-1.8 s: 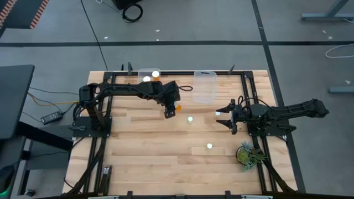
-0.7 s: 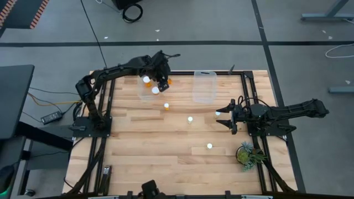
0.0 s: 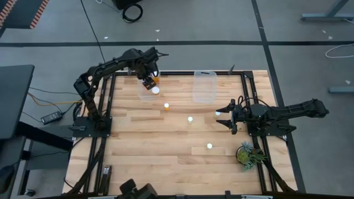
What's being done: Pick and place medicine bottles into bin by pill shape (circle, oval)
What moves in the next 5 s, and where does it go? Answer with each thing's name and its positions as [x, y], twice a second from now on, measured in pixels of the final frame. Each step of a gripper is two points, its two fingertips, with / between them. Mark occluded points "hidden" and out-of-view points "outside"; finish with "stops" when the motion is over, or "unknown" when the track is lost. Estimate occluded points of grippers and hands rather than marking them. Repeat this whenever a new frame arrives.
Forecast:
large amber pill bottle: [155, 77] [154, 78] [150, 81] [148, 86] [146, 90] stops
robot's left gripper: [145, 79]/[149, 85] [143, 81]/[147, 86] [143, 84]/[147, 89] [143, 85]/[148, 90] [144, 88]/[149, 93] [143, 89]/[148, 95] [141, 88]/[146, 96] [145, 82]/[150, 91] [151, 76]/[156, 87] [148, 71]/[152, 85] [138, 78]/[142, 92]

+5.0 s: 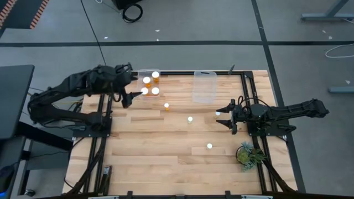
robot's left gripper: [138, 78]/[142, 92] [143, 89]/[146, 102] [148, 100]/[150, 113] [145, 101]/[146, 115] [140, 102]/[142, 116] [138, 102]/[140, 115] [138, 103]/[140, 116] stops
robot's right gripper: [216, 120]/[216, 111] [216, 120]/[216, 111] [216, 120]/[216, 111] [216, 120]/[216, 111] [216, 120]/[216, 111] [216, 118]/[216, 109] [223, 109]/[222, 100] [217, 108]/[217, 100] [203, 102]/[206, 94] [189, 95]/[194, 87] [182, 96]/[188, 89]

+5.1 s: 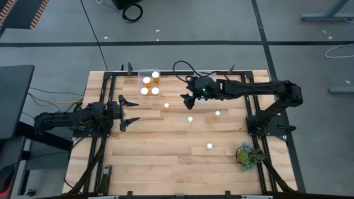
robot's right gripper: [181, 96]/[186, 88] [175, 97]/[181, 90] [174, 99]/[180, 92] [173, 101]/[178, 94] [180, 116]/[184, 107] [184, 119]/[188, 110] [183, 120]/[187, 111] [186, 120]/[191, 111] [188, 121]/[192, 112] stops

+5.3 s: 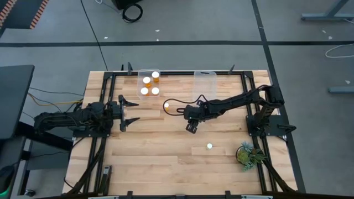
robot's right gripper: [189, 121]/[191, 116] [187, 119]/[188, 115] [182, 111]/[184, 107] [186, 101]/[187, 96] [190, 90]/[192, 86] [195, 82]/[197, 78] [199, 79]/[202, 76] [204, 80]/[207, 78] stops

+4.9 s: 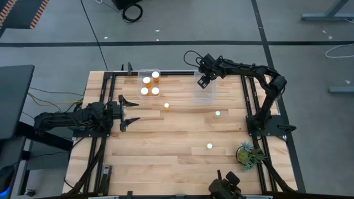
robot's right gripper: [203, 80]/[207, 76] [203, 82]/[207, 77] [201, 79]/[204, 74] [194, 95]/[197, 89] [201, 108]/[203, 101] [212, 113]/[214, 107] [216, 116]/[219, 110] [217, 117]/[220, 112] [219, 117]/[221, 113] [216, 112]/[218, 108] [209, 102]/[211, 98]

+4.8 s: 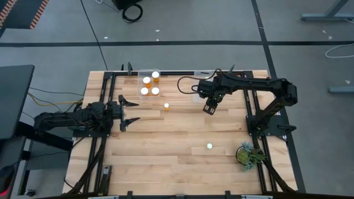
robot's right gripper: [211, 105]/[213, 101] [204, 95]/[206, 91] [200, 88]/[202, 84] [205, 92]/[207, 88] [205, 95]/[207, 91] [205, 95]/[207, 92] [205, 96]/[207, 92] [205, 95]/[207, 91] [204, 96]/[208, 90] [200, 94]/[205, 87] [194, 93]/[197, 85]

